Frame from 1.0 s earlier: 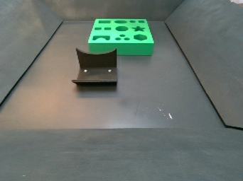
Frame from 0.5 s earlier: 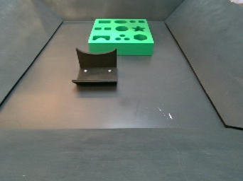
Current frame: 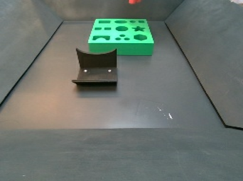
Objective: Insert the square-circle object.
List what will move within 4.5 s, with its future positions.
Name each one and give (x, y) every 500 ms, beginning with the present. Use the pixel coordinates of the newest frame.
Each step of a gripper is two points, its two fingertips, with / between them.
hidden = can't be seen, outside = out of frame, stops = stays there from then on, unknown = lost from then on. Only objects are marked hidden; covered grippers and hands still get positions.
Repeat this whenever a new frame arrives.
red two-pronged square-circle peg: (135, 1) (135, 3) (136, 3) (138, 5) (140, 9) (139, 10) (138, 10) (138, 10) (139, 12) (139, 16)
robot gripper: outside outside outside outside (143, 6)/(142, 4) (142, 8)/(142, 6) (141, 8)/(140, 6) (141, 8)/(141, 6) (142, 11)/(141, 9) (142, 16)/(141, 14)

